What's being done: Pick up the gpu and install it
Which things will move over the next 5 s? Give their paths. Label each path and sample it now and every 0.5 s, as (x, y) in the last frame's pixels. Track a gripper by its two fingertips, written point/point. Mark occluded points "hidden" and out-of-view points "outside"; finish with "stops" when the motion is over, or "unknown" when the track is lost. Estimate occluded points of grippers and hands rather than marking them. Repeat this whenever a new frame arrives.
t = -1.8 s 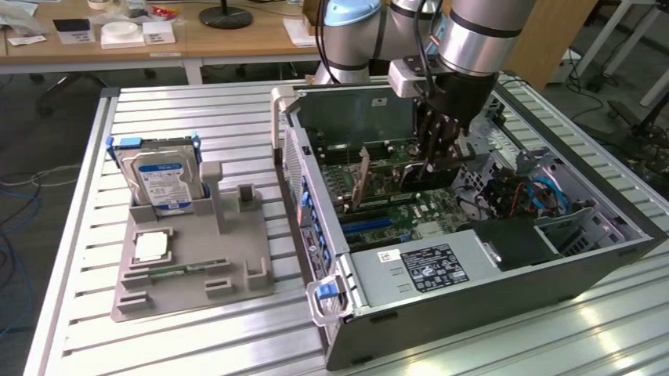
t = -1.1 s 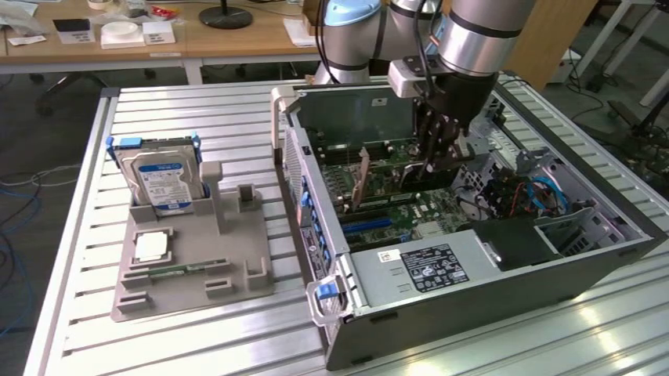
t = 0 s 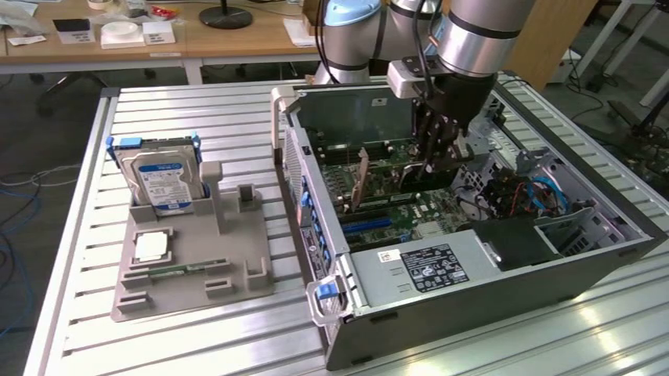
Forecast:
graphics card: (408, 179) (407, 179) (407, 179) (407, 180) (405, 181) (404, 183) (402, 184) (399, 187) (397, 189) (394, 191) (392, 193)
gripper: (418, 170)/(423, 178) (418, 170)/(422, 178) (417, 170)/(422, 178) (416, 170)/(421, 179) (416, 171)/(420, 179) (414, 173)/(419, 181) (412, 175)/(416, 184) (409, 178)/(414, 186) (406, 180)/(411, 189) (404, 182)/(409, 191) (401, 185)/(406, 193)

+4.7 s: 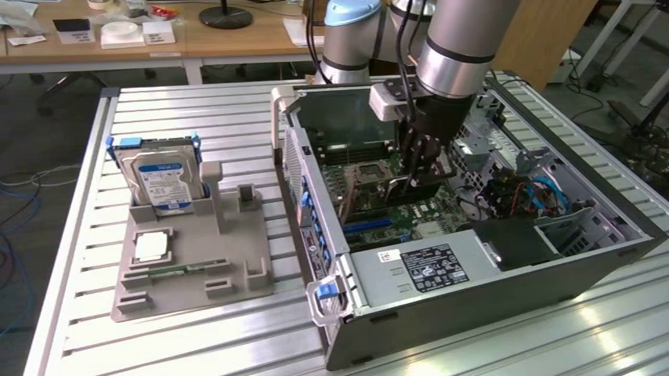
graphics card: (393, 192) (391, 193) (389, 195) (387, 196) (385, 197) (383, 198) (382, 198) (380, 200) stops
gripper: (403, 183)/(408, 192) (400, 185)/(405, 194) (399, 186)/(404, 194) (397, 186)/(402, 195) (394, 187)/(399, 195) (392, 188)/(397, 196) (390, 190)/(395, 199) (390, 192)/(394, 200) stops

